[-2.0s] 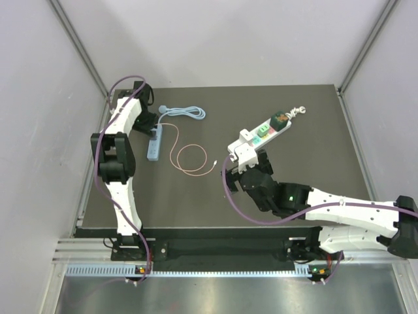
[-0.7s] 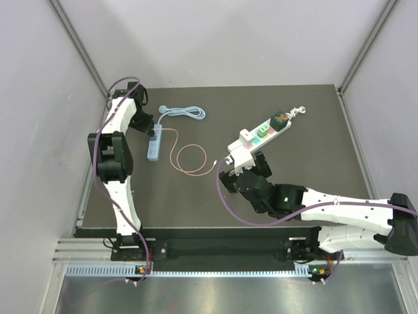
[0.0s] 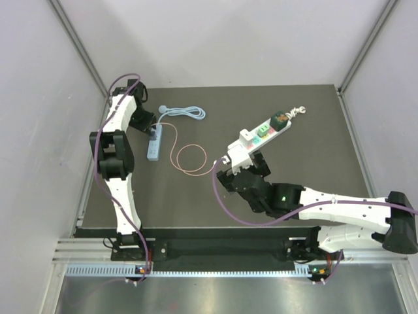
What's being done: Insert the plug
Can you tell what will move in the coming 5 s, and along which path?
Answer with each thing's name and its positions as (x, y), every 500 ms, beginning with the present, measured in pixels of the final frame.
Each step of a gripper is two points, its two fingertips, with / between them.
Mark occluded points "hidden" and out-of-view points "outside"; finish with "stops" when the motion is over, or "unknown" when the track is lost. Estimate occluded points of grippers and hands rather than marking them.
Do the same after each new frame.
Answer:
white cube plug adapter: (126, 194) (126, 194) (126, 194) (127, 194) (130, 194) (145, 189) (166, 173) (194, 160) (213, 151) (215, 148) (217, 147)
robot's left gripper: (150, 136)/(154, 131) (147, 140)/(154, 130) (134, 139)/(143, 124) (104, 164)/(109, 150) (115, 198)/(122, 183) (146, 193)/(155, 182) (157, 173)/(169, 164) (181, 145)/(194, 142) (207, 152)/(213, 153) (198, 143)/(209, 143) (214, 146)/(218, 152)
robot's right gripper: (229, 173)/(252, 159) (228, 176)/(251, 162) (228, 176)/(251, 162) (225, 178)/(249, 163) (220, 183)/(241, 166) (220, 185)/(241, 168) (216, 185)/(238, 170) (226, 168)/(248, 157) (237, 163)/(254, 147) (226, 164)/(243, 150) (229, 172)/(241, 150)

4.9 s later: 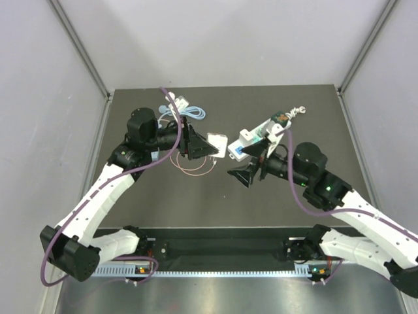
white cube plug adapter: (217, 145) (221, 158) (225, 171) (223, 177) (222, 179) (217, 166) (215, 160) (213, 158) (212, 159) (214, 161) (218, 152)
robot's left gripper: (212, 144)/(218, 150) (223, 160)/(221, 168) (225, 166)/(220, 175) (225, 173)/(218, 181) (224, 173)/(217, 180) (217, 142)/(221, 152) (200, 140)/(214, 140) (201, 148)/(216, 147) (204, 154)/(218, 152) (210, 157)/(218, 154) (212, 152)/(217, 146)
robot's right gripper: (228, 169)/(241, 150) (232, 173)/(242, 145) (231, 178)/(233, 145) (226, 188)/(219, 156) (224, 185)/(218, 166) (220, 174)/(219, 156) (220, 162)/(225, 147) (216, 164)/(222, 150) (215, 164)/(221, 150) (217, 167)/(224, 154) (224, 163)/(237, 143)

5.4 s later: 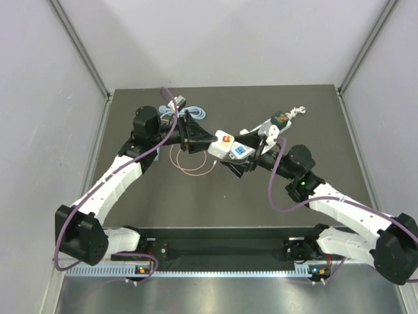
white cube plug adapter: (221, 145) (221, 144) (221, 145) (220, 149) (219, 151) (218, 153) (217, 157) (180, 154) (155, 145) (150, 143) (150, 144)
robot's left gripper: (214, 145)/(217, 138) (215, 144)/(216, 135) (200, 136)/(212, 131) (204, 143)/(220, 145) (211, 148)/(226, 150) (211, 152)/(225, 153) (211, 154)/(224, 156) (173, 151)/(187, 151) (147, 143)/(160, 142) (143, 142)/(154, 141) (144, 145)/(155, 145)
robot's right gripper: (221, 158)/(232, 137) (220, 149)/(226, 137) (220, 154)/(226, 141) (219, 158)/(225, 145) (218, 158)/(224, 145) (218, 161)/(224, 150) (218, 164)/(224, 153) (222, 161)/(234, 138) (224, 168)/(235, 147) stops

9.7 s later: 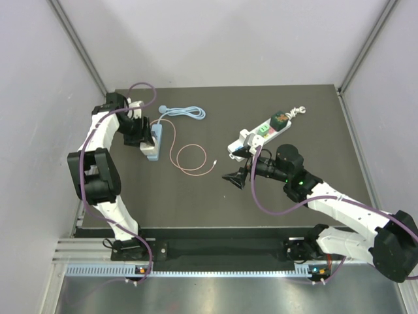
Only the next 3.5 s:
robot's left gripper: (142, 146)/(154, 145) (143, 147)/(154, 145) (143, 148)/(154, 147) (144, 146)/(155, 145) (145, 149)/(156, 148) (144, 148)/(155, 147) (136, 129)/(155, 127) (190, 133)/(205, 139)
robot's right gripper: (222, 175)/(232, 153) (222, 174)/(232, 152) (222, 174)/(232, 153) (222, 174)/(232, 153) (222, 174)/(232, 153) (222, 174)/(232, 153) (226, 166)/(241, 148) (255, 141)/(280, 139)

